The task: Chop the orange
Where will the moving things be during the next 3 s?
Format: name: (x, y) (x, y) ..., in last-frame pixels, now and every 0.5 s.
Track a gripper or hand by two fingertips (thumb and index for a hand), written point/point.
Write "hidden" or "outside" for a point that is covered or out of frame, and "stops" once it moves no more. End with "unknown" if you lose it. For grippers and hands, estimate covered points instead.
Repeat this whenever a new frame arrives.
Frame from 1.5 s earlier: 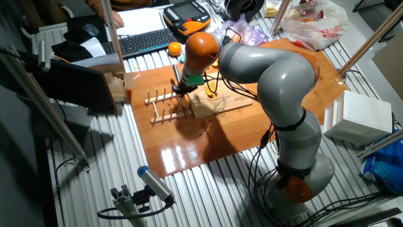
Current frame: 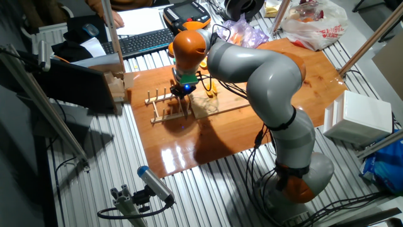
human hand: (123, 25)/(119, 28) (123, 25)/(119, 28) (123, 25)/(119, 28) (123, 25)/(119, 28) (135, 25)/(131, 29) (146, 25)/(143, 31) (153, 25)/(150, 32)
gripper: (180, 98)/(181, 98) (178, 98)/(183, 97) (178, 98)/(183, 97) (178, 97)/(184, 96) (184, 94)/(188, 93) (195, 88)/(195, 88) (200, 83)/(200, 83)

